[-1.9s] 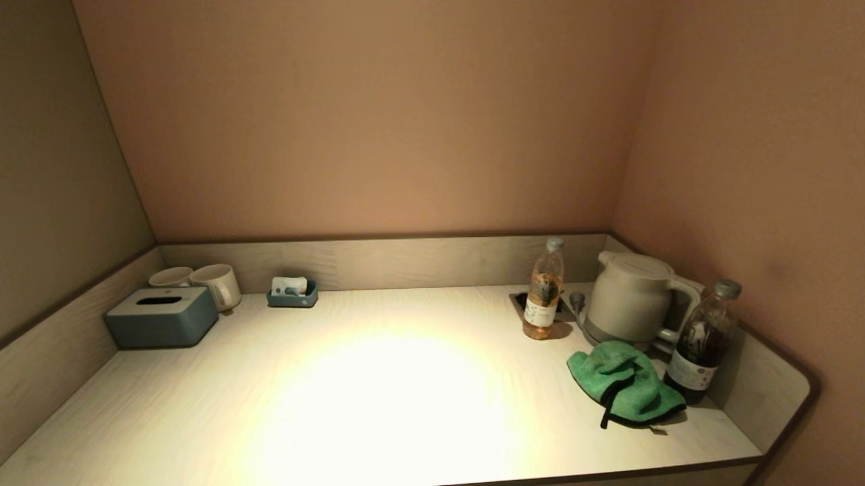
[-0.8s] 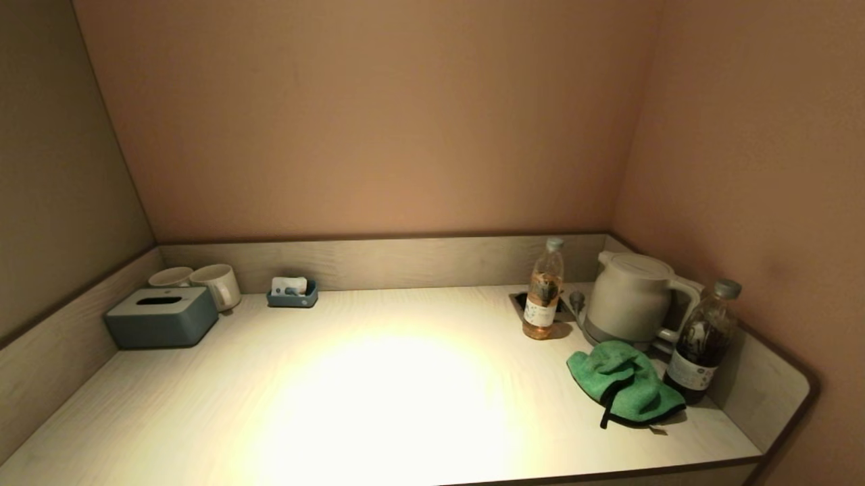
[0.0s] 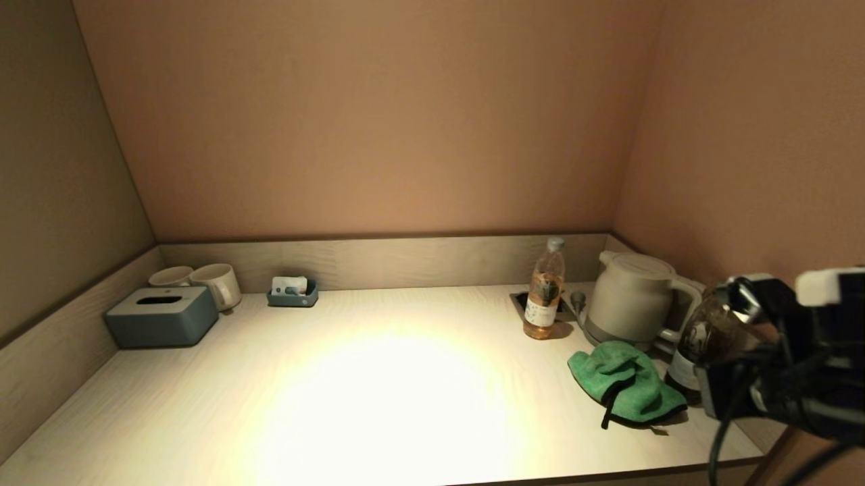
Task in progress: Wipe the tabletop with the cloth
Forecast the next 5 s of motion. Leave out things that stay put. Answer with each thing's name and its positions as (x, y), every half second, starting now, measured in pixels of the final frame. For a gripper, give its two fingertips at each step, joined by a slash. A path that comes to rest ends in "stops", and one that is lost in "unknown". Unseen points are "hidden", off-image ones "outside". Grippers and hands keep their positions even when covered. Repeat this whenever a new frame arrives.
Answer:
green cloth: (626, 382) (626, 382) (626, 382) (626, 382) (626, 382) (626, 382) (624, 378) (621, 371) (564, 342) (494, 307) (431, 303)
robot's right gripper: (687, 362)/(687, 362) (628, 323)/(629, 323) (623, 351)/(642, 351) (609, 358)/(653, 357) (597, 363)/(648, 363) (591, 369)/(645, 369) (595, 379)/(633, 379) (613, 369)/(616, 369) (583, 328)/(586, 327) (496, 285)/(499, 284) (423, 300)/(426, 299)

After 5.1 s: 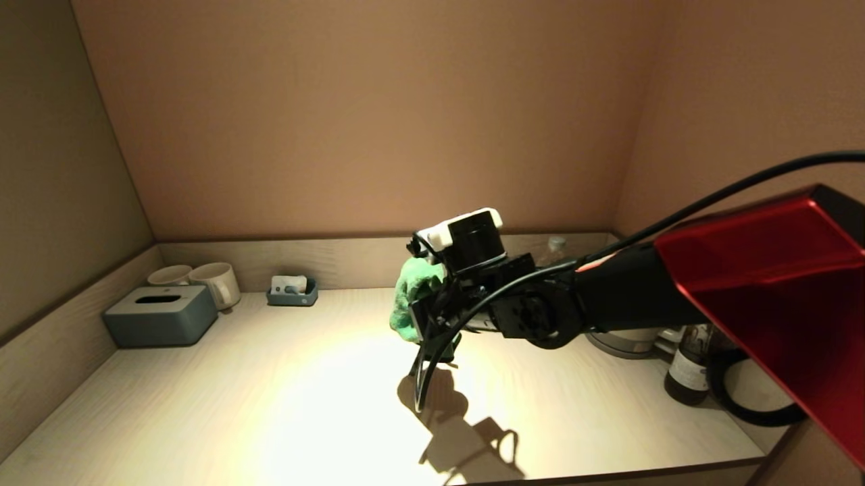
green cloth: (423, 306) (400, 336) (372, 355) (363, 371) (363, 384) (365, 392) (386, 389) (427, 372) (400, 378) (374, 385) (353, 414)
robot's right gripper: (417, 303)/(420, 302) (387, 334)/(390, 332) (361, 346)/(364, 345) (353, 359)/(356, 358) (358, 376)/(360, 374) (363, 386)/(366, 385) (394, 388)/(396, 387) (425, 362)/(428, 361) (408, 359)/(410, 357) (371, 373)/(373, 372) (347, 414)/(349, 412)

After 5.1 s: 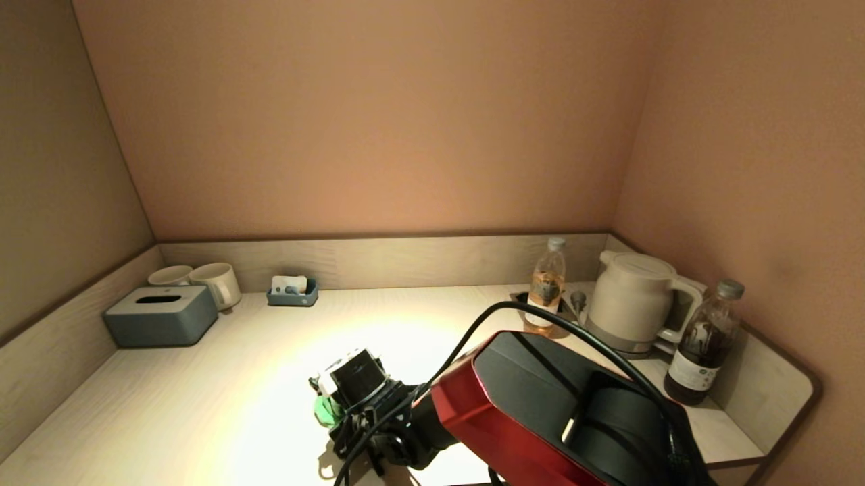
green cloth: (350, 420) (403, 416) (438, 371) (410, 384) (374, 407) (355, 419) (405, 386) (449, 357) (393, 382) (342, 405) (372, 401)
robot's right gripper: (345, 420)/(348, 418) (409, 423)/(411, 420) (442, 361)/(444, 360) (407, 348)/(410, 346) (363, 381)/(365, 379) (352, 422)/(355, 420) (435, 371)/(438, 369) (446, 347)/(448, 345) (372, 340)/(375, 338) (330, 392)/(333, 390) (352, 403)/(354, 401)

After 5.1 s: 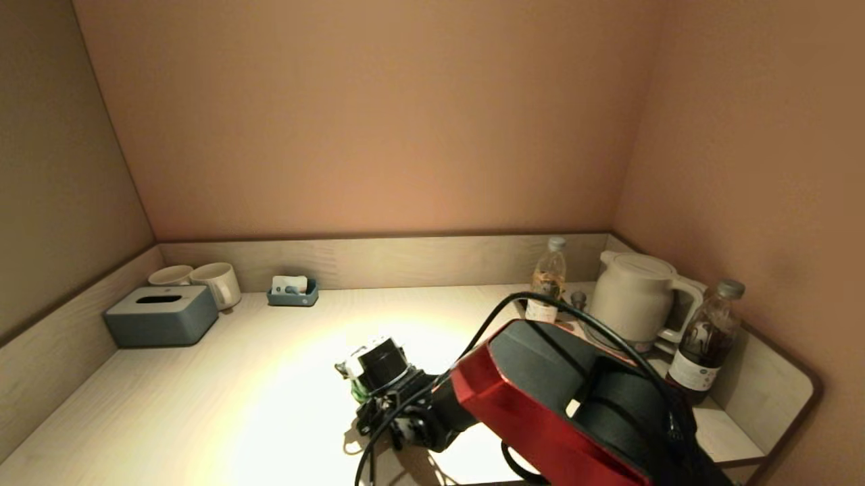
green cloth: (380, 400) (434, 378) (487, 357) (559, 336) (614, 327) (614, 345) (616, 353) (615, 358) (613, 362) stops
robot's right gripper: (377, 395)/(380, 392) (443, 374)/(445, 372) (482, 352)/(485, 351) (569, 314)/(572, 313) (616, 318)/(619, 318) (617, 337)/(620, 337) (601, 346)/(626, 343) (593, 347)/(638, 341) (603, 345)/(635, 339) (658, 313)/(658, 312) (743, 317)/(743, 317)

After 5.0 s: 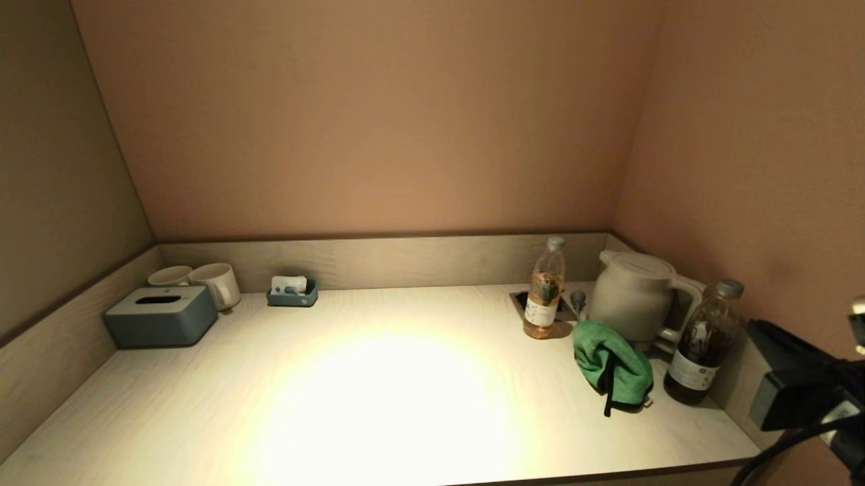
robot's right gripper: (743, 317)/(743, 317) outside outside outside outside outside outside stops

